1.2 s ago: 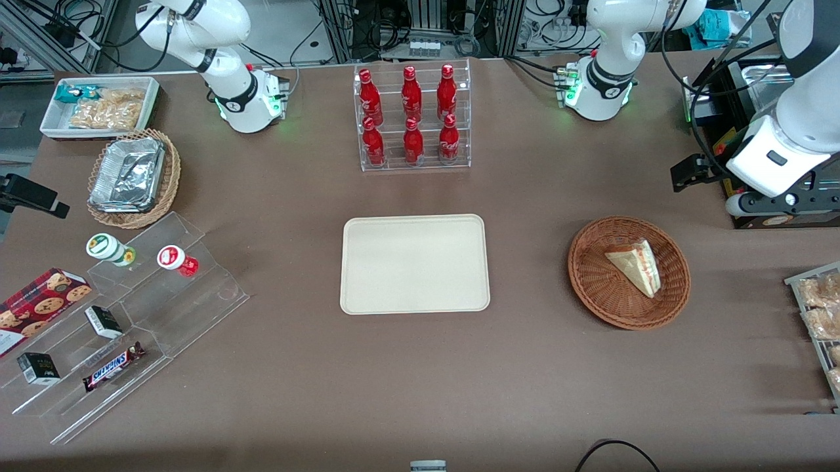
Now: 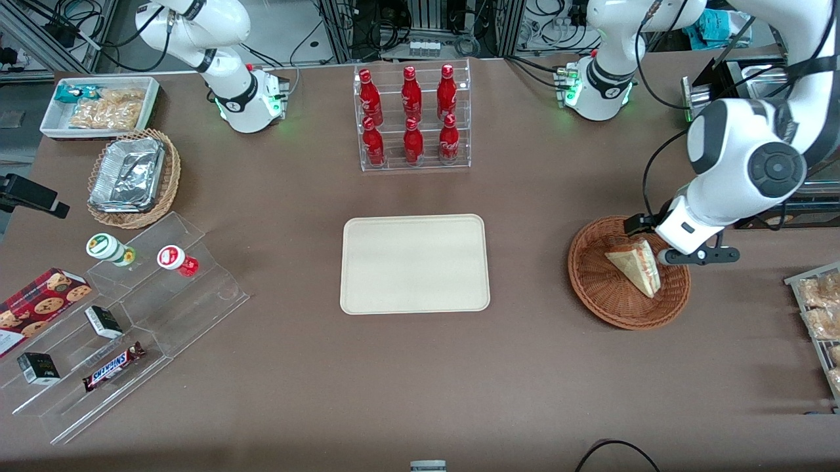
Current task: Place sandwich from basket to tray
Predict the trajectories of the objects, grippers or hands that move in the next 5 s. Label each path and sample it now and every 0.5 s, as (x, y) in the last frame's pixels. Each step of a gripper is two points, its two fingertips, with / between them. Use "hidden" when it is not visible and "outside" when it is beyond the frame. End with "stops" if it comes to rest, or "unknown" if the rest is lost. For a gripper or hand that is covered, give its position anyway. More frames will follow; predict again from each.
wrapped triangular sandwich: (635, 266) (635, 266) (635, 266) (635, 265) (631, 260) (628, 254) (573, 258) (491, 267) (442, 267) (423, 266) (421, 267)
gripper: (633, 233)/(674, 231) (637, 241)/(675, 234) (638, 256)/(663, 232) (631, 265)/(652, 240) (631, 261)/(640, 250) (632, 245)/(636, 241) (577, 241)/(583, 239) (491, 253)/(496, 251) (433, 249)/(438, 247) (417, 253)/(422, 251) (405, 257)/(428, 250)

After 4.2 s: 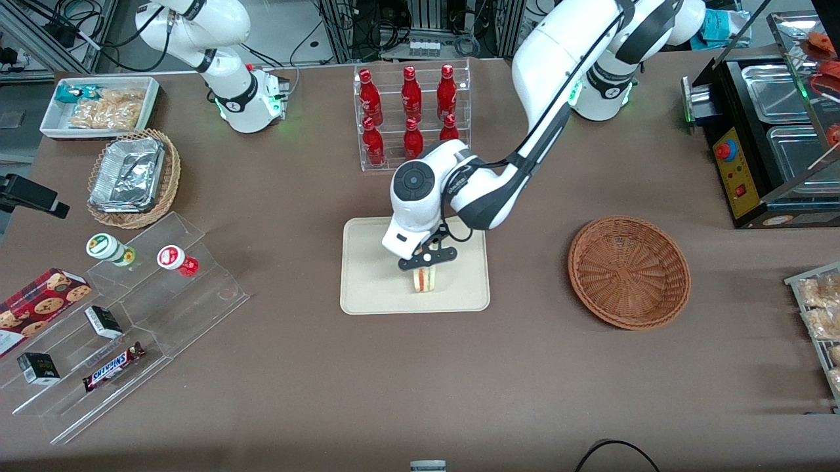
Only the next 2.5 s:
gripper: (421, 249)/(426, 248) (414, 254)/(424, 251) (402, 256)/(436, 247) (470, 266)/(506, 251) (546, 241)/(587, 233) (634, 198)/(680, 194)

